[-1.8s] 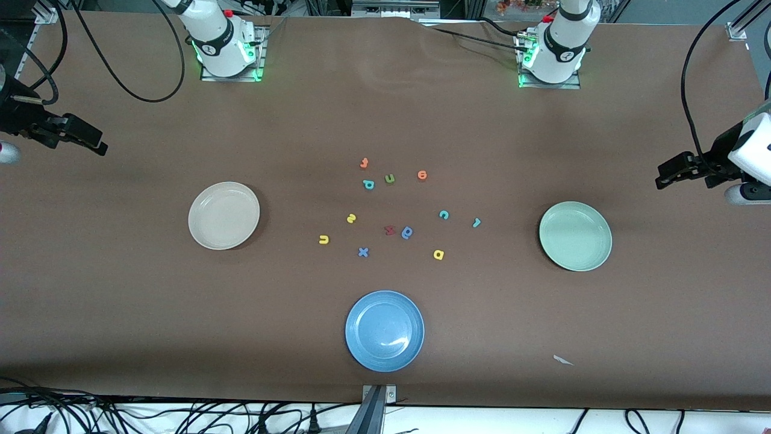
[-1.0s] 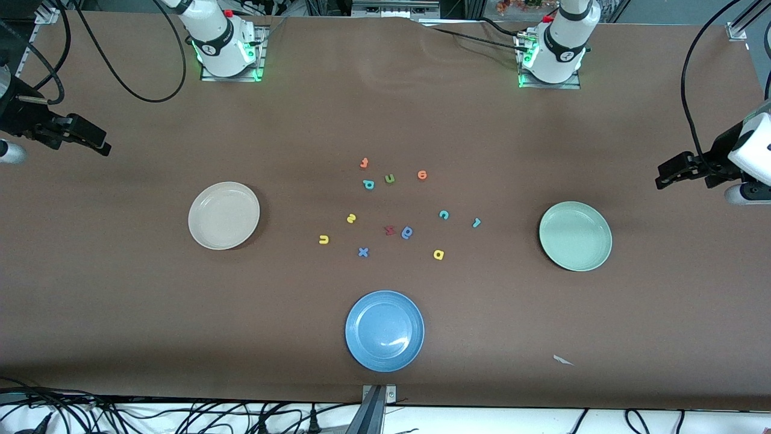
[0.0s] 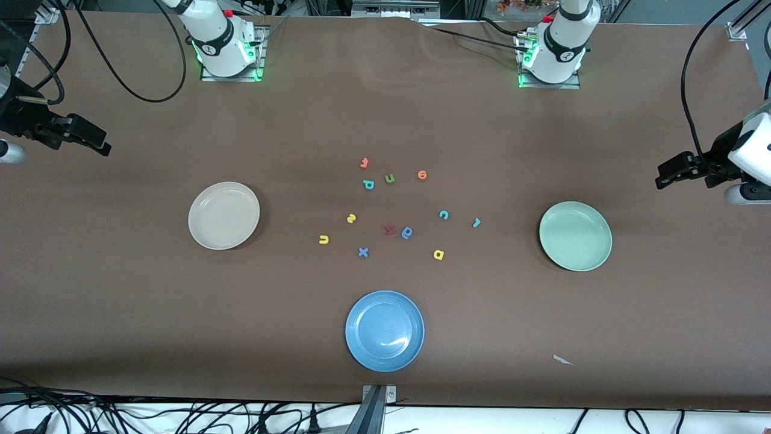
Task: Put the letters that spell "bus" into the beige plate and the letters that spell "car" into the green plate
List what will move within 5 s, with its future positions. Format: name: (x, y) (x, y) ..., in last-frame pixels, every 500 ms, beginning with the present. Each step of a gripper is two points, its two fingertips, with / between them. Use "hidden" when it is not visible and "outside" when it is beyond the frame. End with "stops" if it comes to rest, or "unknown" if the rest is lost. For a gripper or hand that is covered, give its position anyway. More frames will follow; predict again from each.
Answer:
robot's left gripper: (658, 185)/(704, 183) (658, 185)/(704, 183) (658, 185)/(704, 183) (658, 185)/(704, 183) (658, 185)/(704, 183) (658, 185)/(704, 183) (657, 184)/(704, 183) (657, 184)/(703, 183) (616, 192)/(660, 193) (526, 218)/(564, 215) (456, 216)/(488, 214)
robot's right gripper: (62, 146)/(107, 152) (62, 146)/(107, 152) (62, 146)/(107, 152) (62, 146)/(107, 152) (62, 146)/(107, 152) (62, 146)/(107, 152) (62, 146)/(107, 152) (74, 150)/(119, 155) (178, 185)/(219, 184) (260, 217)/(294, 219) (305, 232)/(328, 235)

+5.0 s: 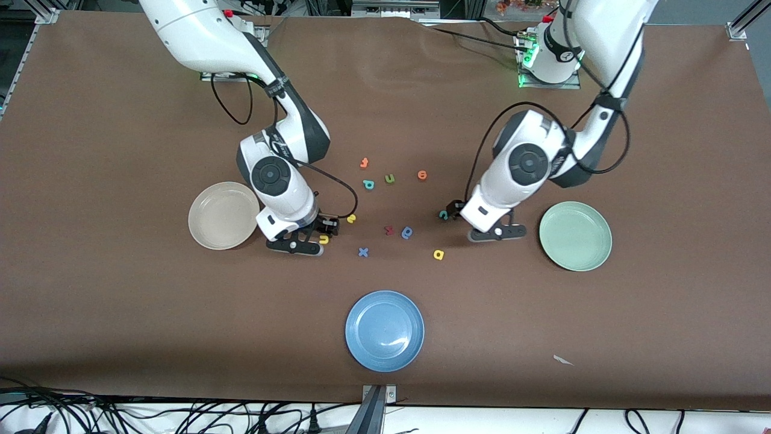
yellow letter u: (324, 240) (324, 240) (324, 240) hidden hidden hidden hidden hidden hidden (230, 211) (230, 211)
robot's left gripper: (456, 217)/(489, 214) (440, 208)/(471, 210) (433, 208)/(463, 210) (427, 208)/(454, 210) (430, 208)/(448, 208) (431, 212)/(448, 213) (433, 213)/(448, 213) (434, 214)/(449, 215) (436, 215)/(449, 215) (437, 217)/(446, 217) (474, 227)/(484, 227)
robot's right gripper: (305, 232)/(328, 235) (309, 240)/(330, 243) (309, 241)/(329, 243) (315, 244)/(325, 245) (311, 245)/(319, 245) (239, 243)/(248, 242) (224, 218)/(233, 217) (216, 217)/(247, 215) (279, 212)/(311, 222) (331, 211)/(350, 222) (339, 212)/(355, 221)

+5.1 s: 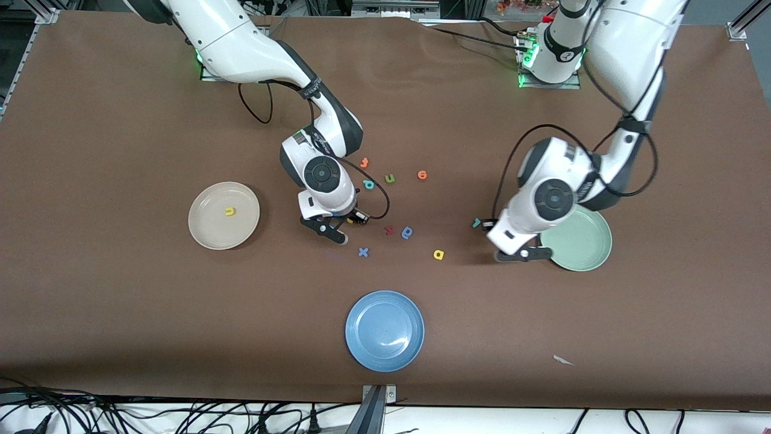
yellow letter s: (351, 218) hidden hidden hidden hidden (241, 209) stops
robot's left gripper: (493, 229)/(503, 229) (554, 234)/(564, 233) (574, 230)/(591, 230) (521, 225)/(552, 225) (468, 226)/(497, 221) (459, 223)/(487, 219) (462, 219)/(487, 216) (466, 221)/(489, 218) (465, 221)/(483, 218) stops
robot's right gripper: (341, 213)/(356, 221) (344, 218)/(350, 221) (330, 224)/(337, 227) (267, 223)/(275, 225) (234, 214)/(241, 215) (228, 204)/(254, 208) (290, 187)/(318, 200) (342, 177)/(359, 197) (364, 171)/(374, 189) stops

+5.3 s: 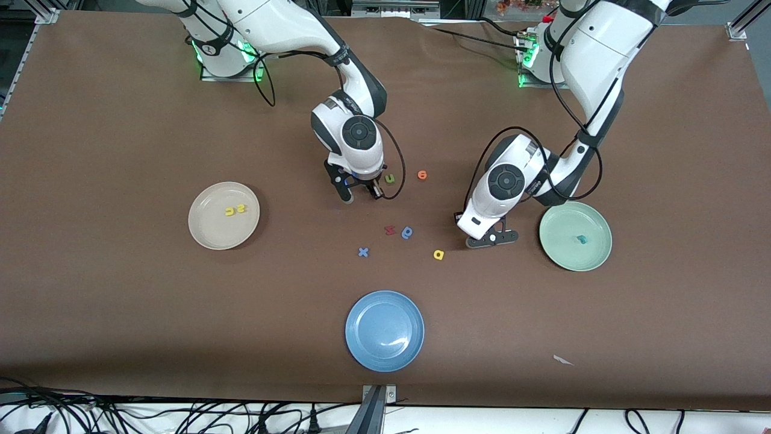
robot's left gripper: (470, 223)/(477, 222) (471, 223)/(476, 222) (473, 223)/(479, 223) (519, 223)/(525, 223) (573, 224)/(580, 225) (554, 238)/(581, 238) (482, 257)/(514, 248) (435, 262)/(465, 251) (432, 257)/(458, 247) (434, 256)/(457, 248) (435, 253)/(449, 248)
robot's right gripper: (367, 182)/(373, 193) (362, 188)/(367, 195) (313, 205)/(320, 211) (242, 211)/(251, 215) (204, 214)/(212, 216) (207, 214)/(226, 219) (188, 211)/(220, 216) (166, 206)/(203, 207) (154, 200)/(194, 200) (83, 148)/(129, 151) (76, 149)/(120, 154)

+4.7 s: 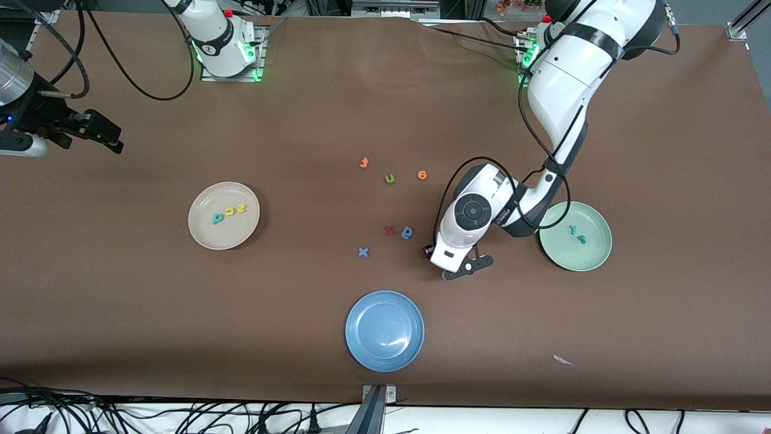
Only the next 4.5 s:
robot's left gripper: (434, 254)/(454, 247) (436, 253)/(449, 248) (440, 254)/(449, 250) (458, 253)/(468, 250) (535, 243)/(547, 241) (573, 230)/(585, 229) (578, 228)/(610, 224) (627, 229)/(667, 224) (659, 209)/(702, 206) (663, 192)/(711, 191)

